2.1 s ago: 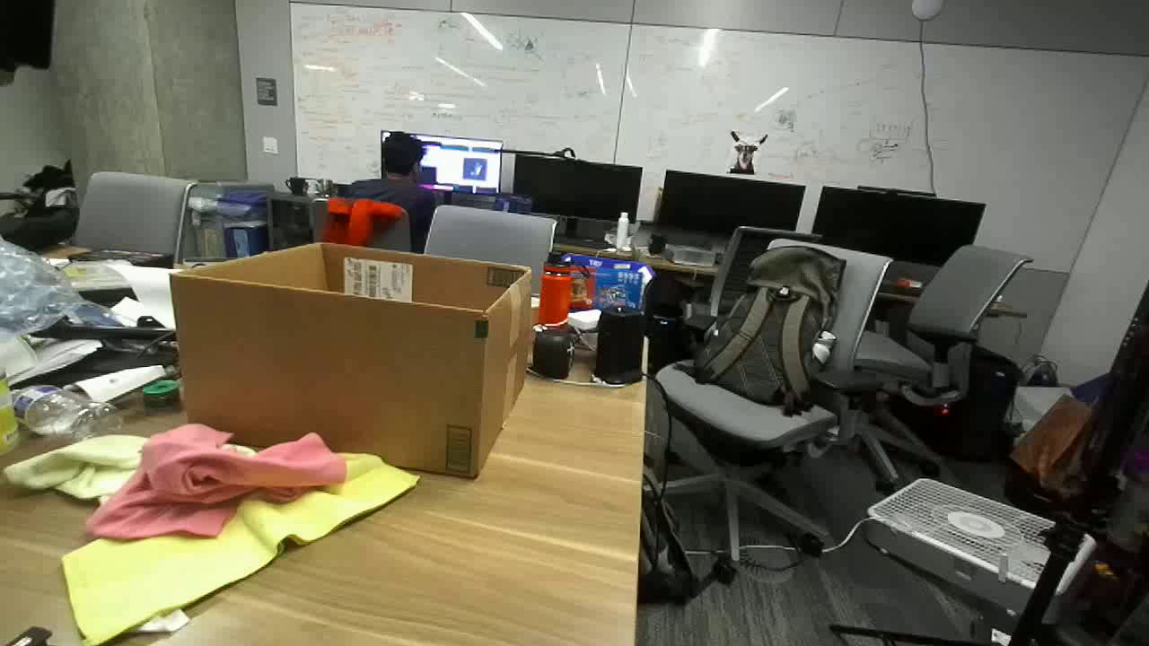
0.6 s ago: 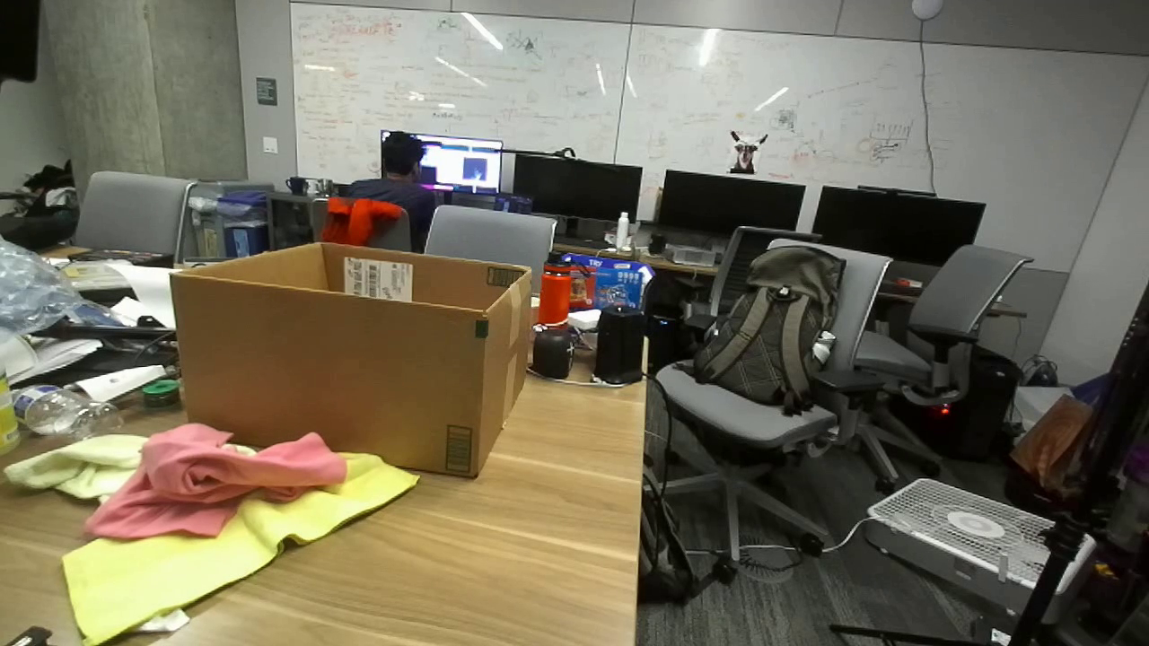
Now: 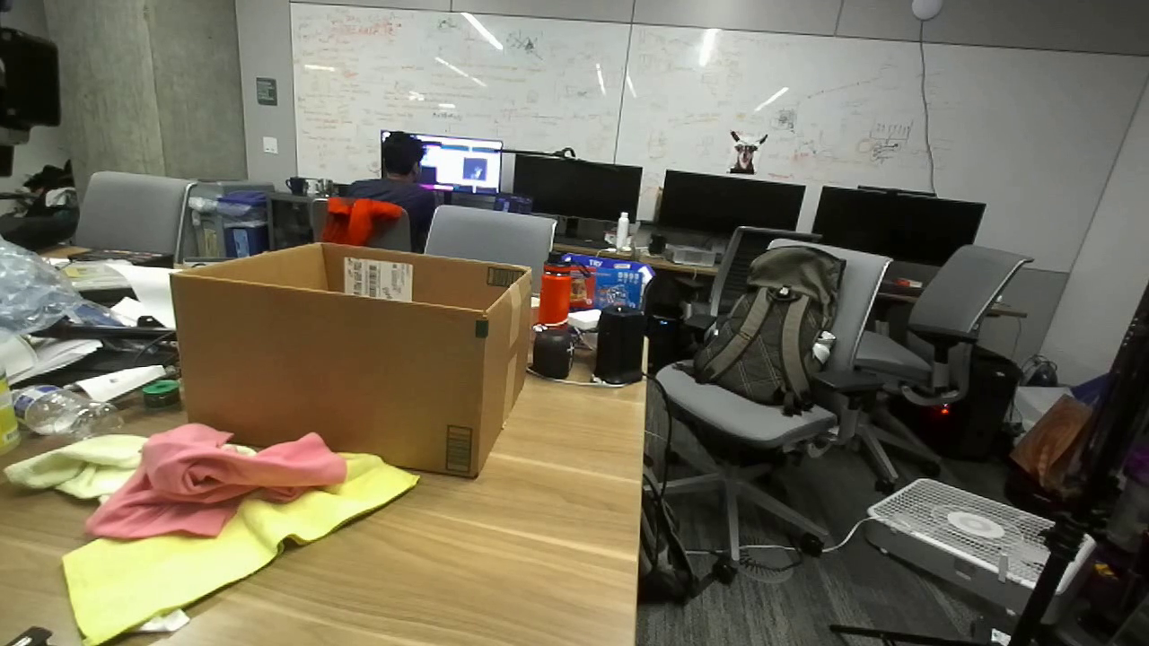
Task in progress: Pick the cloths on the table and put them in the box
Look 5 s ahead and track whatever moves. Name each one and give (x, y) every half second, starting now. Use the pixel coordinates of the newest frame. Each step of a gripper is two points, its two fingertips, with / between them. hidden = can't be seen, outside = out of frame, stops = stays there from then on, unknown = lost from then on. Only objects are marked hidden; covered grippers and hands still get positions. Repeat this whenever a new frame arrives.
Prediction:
gripper: outside (84, 223)/outside (133, 268)/(45, 254) (144, 298)/(59, 286) (140, 327)/(56, 314) (161, 384)/(83, 369) (168, 409)/(92, 394) (156, 411)/(79, 395) (174, 423)/(104, 403) (198, 447)/(132, 426) (202, 467)/(138, 446)

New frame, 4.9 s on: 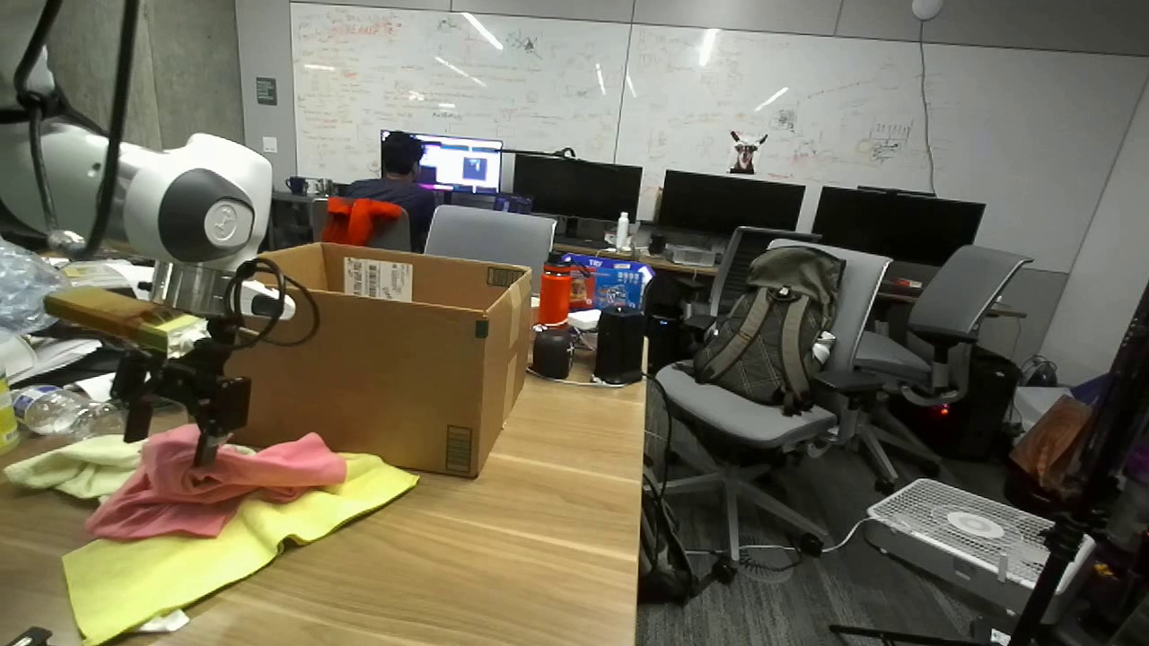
pink cloth: (208, 481) (208, 483) (208, 481) (208, 481) (208, 482) (207, 483) (205, 483) (201, 478) (201, 458) (204, 405) (211, 316)
gripper: (202, 463)/(137, 442) (206, 489)/(142, 467) (218, 463)/(158, 441) (233, 437)/(175, 415) (249, 463)/(192, 442) (243, 486)/(198, 468) (223, 477)/(211, 472) (214, 455)/(209, 453) (207, 424)/(202, 423) (219, 327)/(214, 327) (220, 232)/(216, 231)

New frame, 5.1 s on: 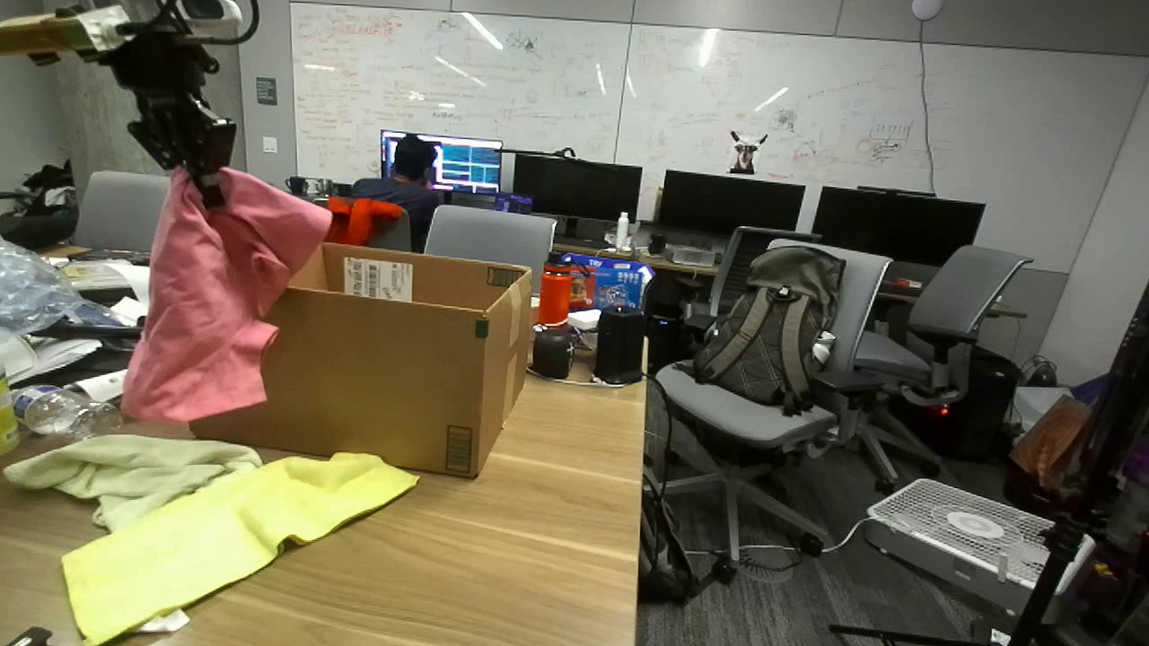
pink cloth: (214, 291) (234, 214) (255, 136) (284, 135) hidden hidden hidden hidden hidden hidden hidden
gripper: (216, 208)/(212, 208) (214, 123)/(210, 124) (260, 54)/(256, 55) (292, 53)/(289, 54) (340, 98)/(336, 99) (355, 105)/(351, 106) (367, 100)/(341, 105) (340, 127)/(301, 134) (302, 153)/(260, 162) (252, 179)/(205, 188) (221, 214)/(172, 221)

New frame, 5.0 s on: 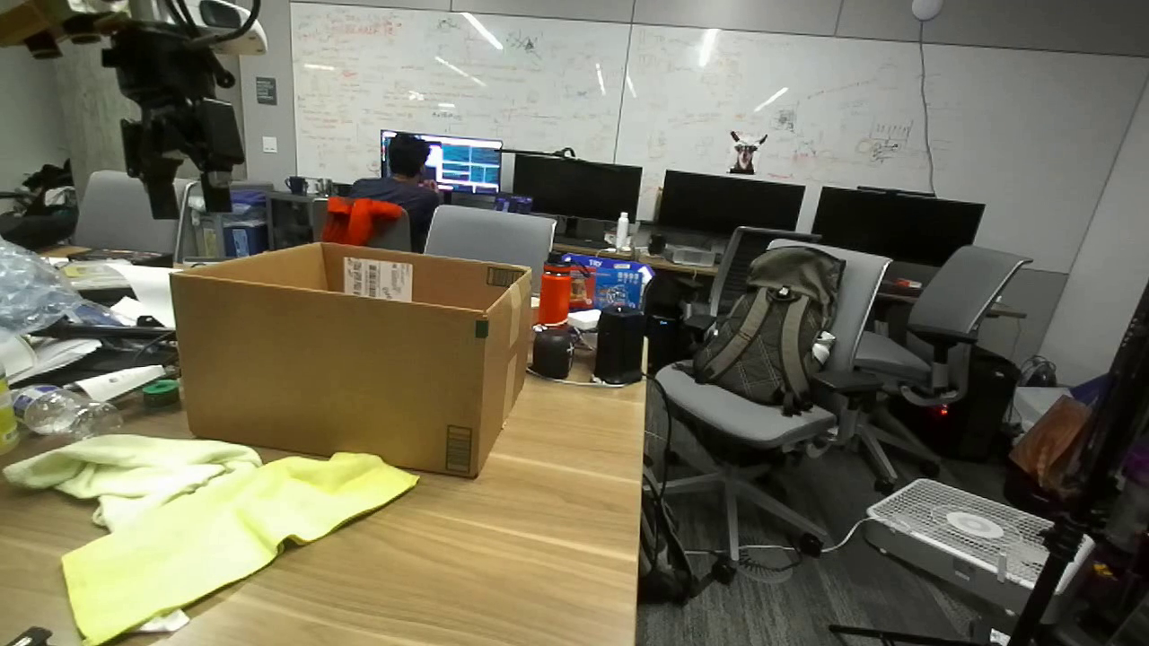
gripper: (221, 214)/(172, 221) (214, 257)/(165, 255) (213, 278)/(163, 273) (188, 290)/(133, 283) (171, 318)/(111, 310) (167, 349)/(101, 341) (146, 356)/(72, 346) (132, 382)/(53, 374) (137, 411)/(58, 403) (150, 412)/(73, 402) (182, 422)/(112, 408)

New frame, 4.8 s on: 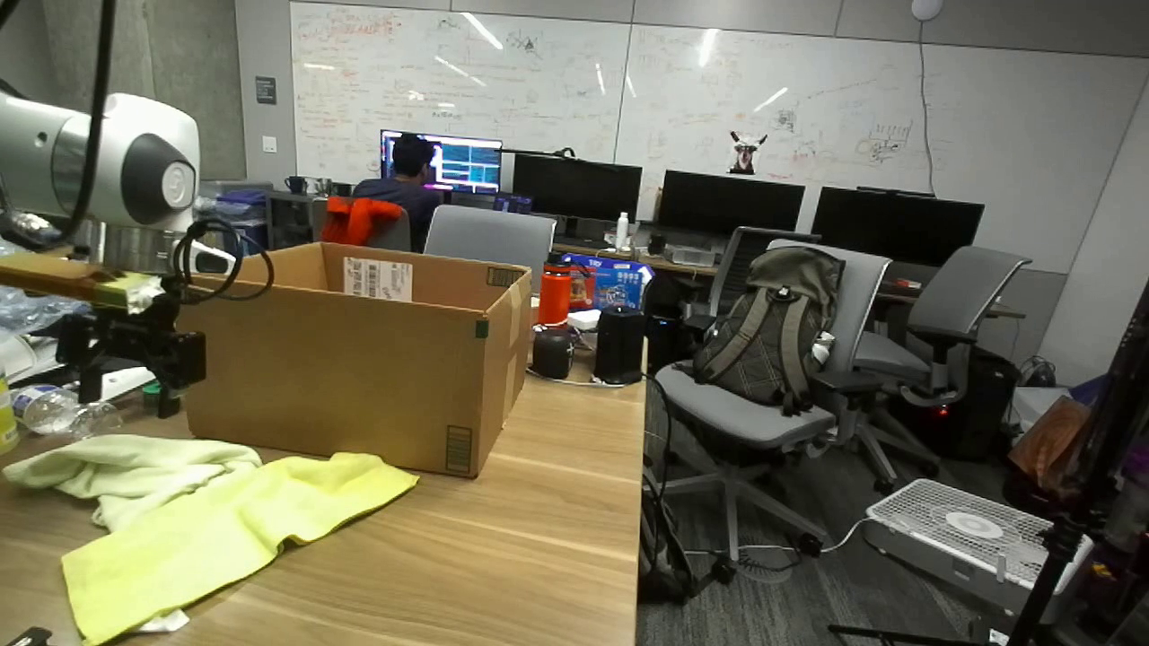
gripper: (166, 415)/(93, 403) (202, 435)/(136, 421) (212, 457)/(147, 443) (211, 474)/(146, 460) (205, 482)/(140, 468) (202, 487)/(137, 473) (193, 492)/(127, 478) (194, 496)/(129, 482) (196, 497)/(131, 482) (200, 505)/(142, 493) (186, 505)/(164, 500)

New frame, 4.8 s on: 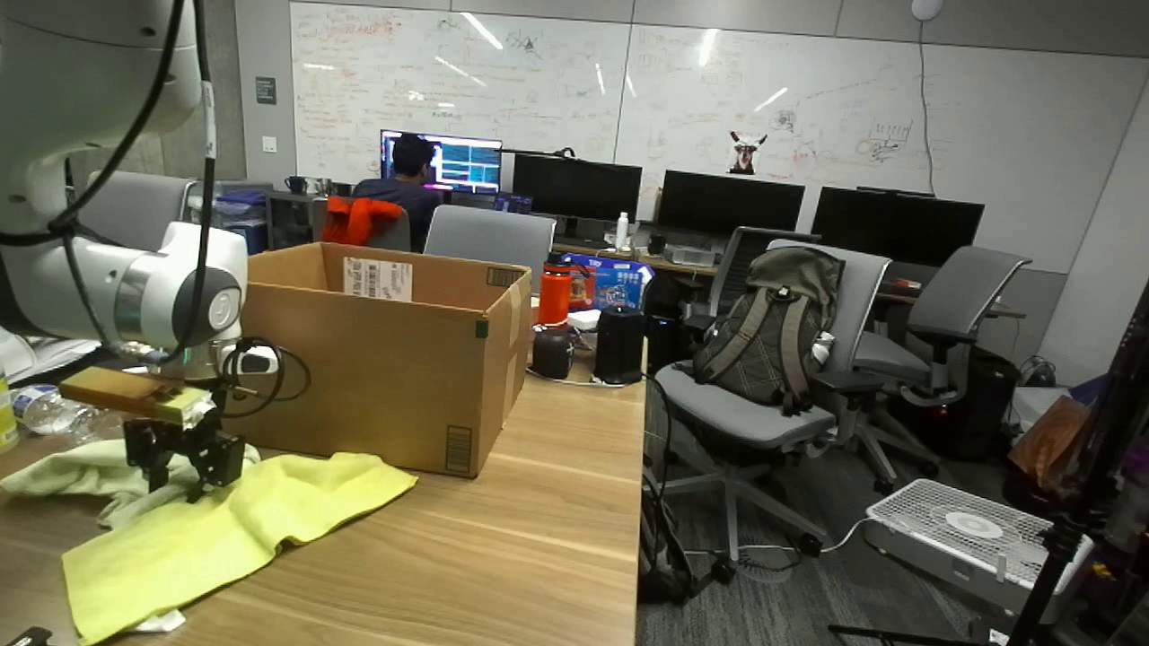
pale green cloth: (135, 477) (134, 474) (146, 445) (189, 386) (200, 335) (209, 276) (222, 218) (239, 165) (274, 164) (291, 167) hidden
yellow cloth: (221, 535) (213, 531) (202, 503) stops
gripper: (195, 507)/(159, 500) (176, 502)/(167, 500) (188, 446)/(180, 444) (200, 353)/(192, 352) (210, 292)/(202, 291) (223, 233)/(215, 233) (229, 171)/(222, 171) (246, 120)/(239, 120) (278, 122)/(271, 123) (293, 126)/(287, 127) (307, 130)/(279, 134)

